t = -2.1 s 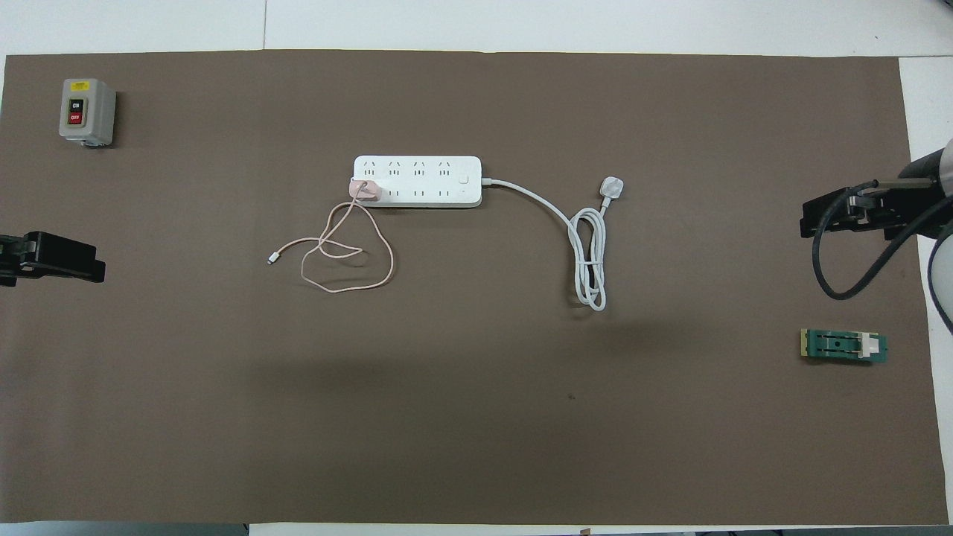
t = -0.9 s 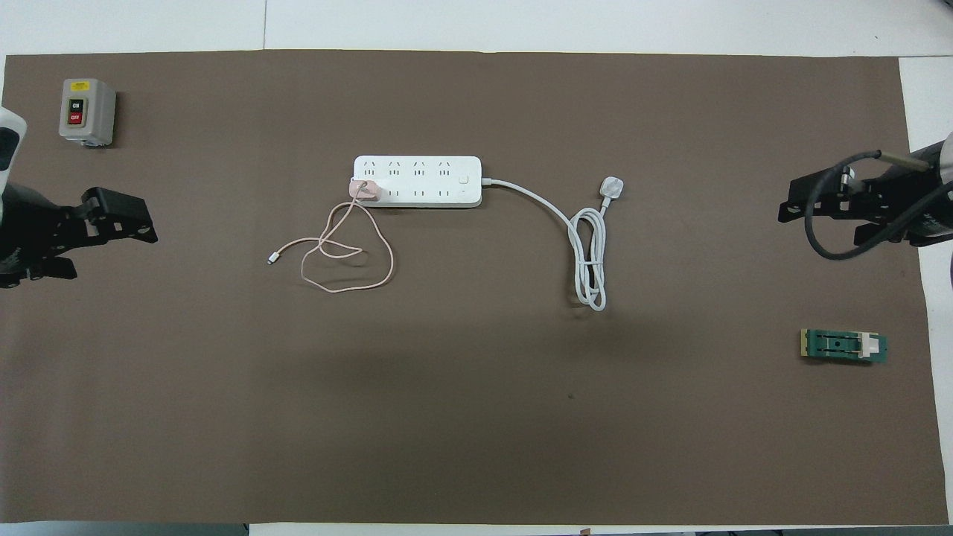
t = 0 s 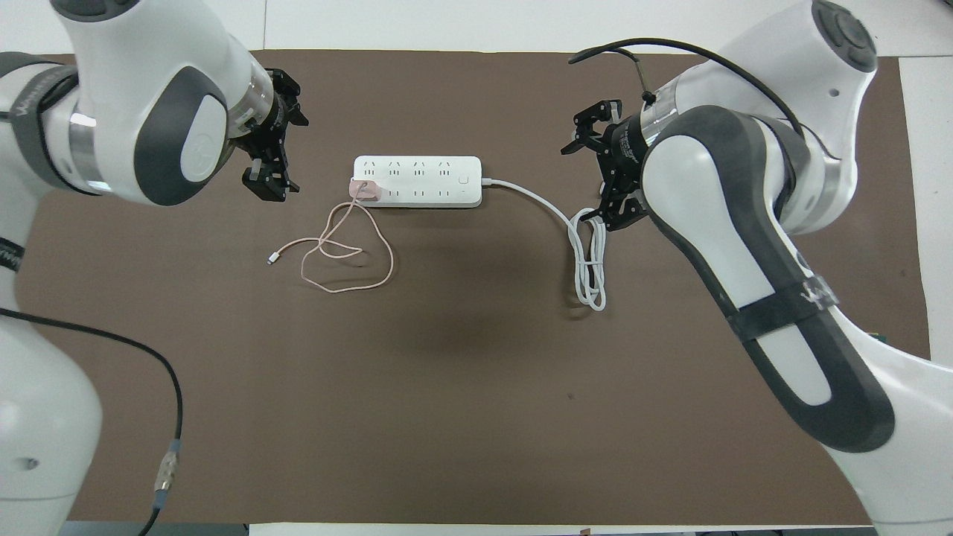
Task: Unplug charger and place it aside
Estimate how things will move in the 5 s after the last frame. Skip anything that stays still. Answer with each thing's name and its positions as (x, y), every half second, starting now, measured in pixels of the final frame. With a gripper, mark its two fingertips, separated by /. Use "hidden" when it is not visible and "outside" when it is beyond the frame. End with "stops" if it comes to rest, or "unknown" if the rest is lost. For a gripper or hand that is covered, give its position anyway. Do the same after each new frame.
robot's left gripper: (296, 125)/(288, 187) (314, 107)/(310, 163) (325, 109)/(322, 164) (335, 125)/(332, 178) (352, 151)/(350, 203) (354, 146)/(353, 198) (360, 153)/(359, 204) stops
robot's right gripper: (590, 214)/(571, 154) (528, 204)/(518, 150) (503, 188)/(496, 138) (474, 191)/(466, 141) (454, 198)/(446, 148) (446, 205)/(439, 156) (449, 202)/(442, 153) (462, 200)/(455, 150) (463, 214)/(455, 165) (465, 216)/(456, 166) (468, 210)/(460, 160)

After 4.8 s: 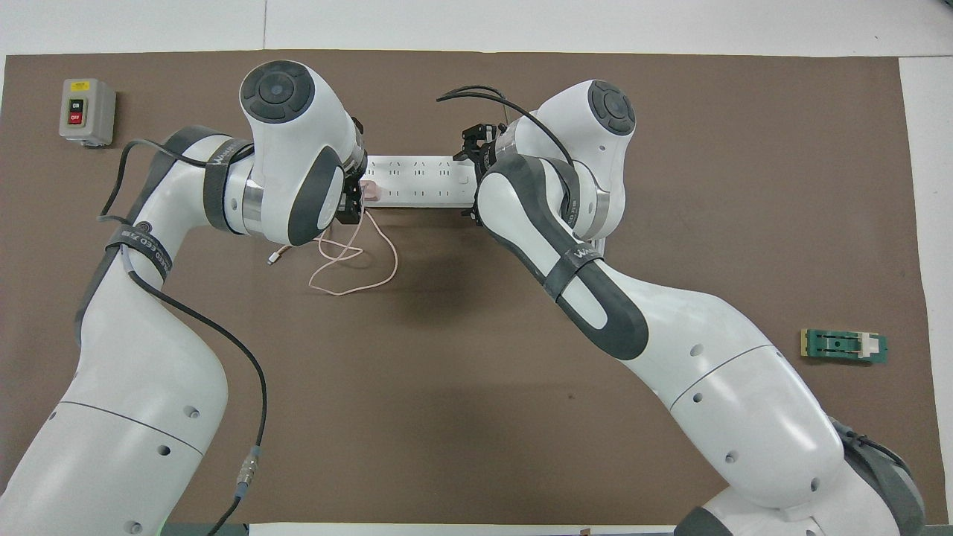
robot's left gripper: (359, 155)/(357, 207) (358, 155)/(357, 207) (358, 155)/(357, 207) (362, 159)/(360, 210) (365, 165)/(363, 215) (366, 180)/(365, 200) (366, 180)/(364, 197) (366, 180)/(363, 197) (366, 180)/(363, 197) (366, 180)/(363, 197) (347, 182)/(346, 200)

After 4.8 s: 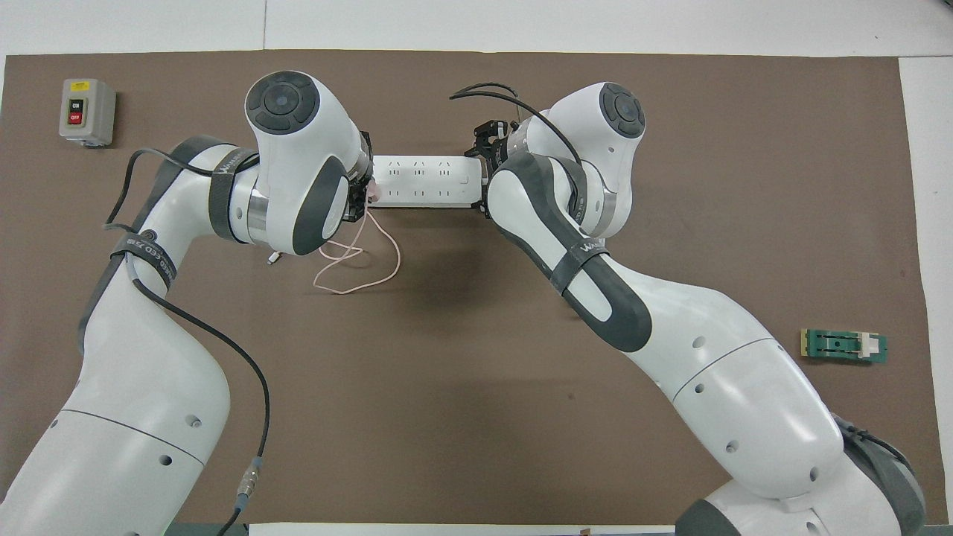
pink charger with cable: (363, 189) (324, 195) (310, 200) (279, 209) (234, 245) (250, 291) (242, 321) (238, 333) (230, 338) stops
robot's left gripper: (366, 180)/(364, 197) (278, 194)/(277, 214) (305, 195)/(295, 213) (280, 202)/(261, 212) (238, 249)/(220, 256) (262, 292)/(247, 294) (247, 323)/(234, 322) (246, 335)/(233, 333) (232, 336)/(199, 334) (200, 320)/(155, 320) (154, 266)/(96, 285)
robot's right gripper: (476, 202)/(470, 157) (476, 202)/(470, 157) (478, 202)/(471, 152) (516, 179)/(503, 126) (628, 172)/(589, 123) (777, 183)/(712, 147) (852, 225)/(771, 207) (867, 250)/(785, 231) (884, 249)/(802, 235) (906, 247)/(823, 236) (916, 258)/(832, 250)

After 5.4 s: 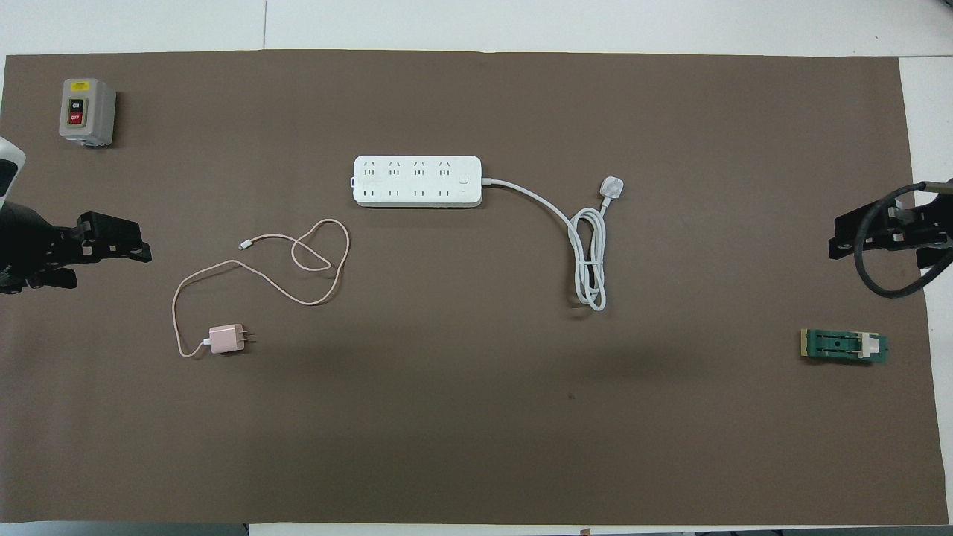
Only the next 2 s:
robot's left gripper: (138, 254)/(66, 278) (97, 243)/(19, 267) (85, 243)/(5, 267) (117, 240)/(37, 259) (130, 251)/(51, 257)

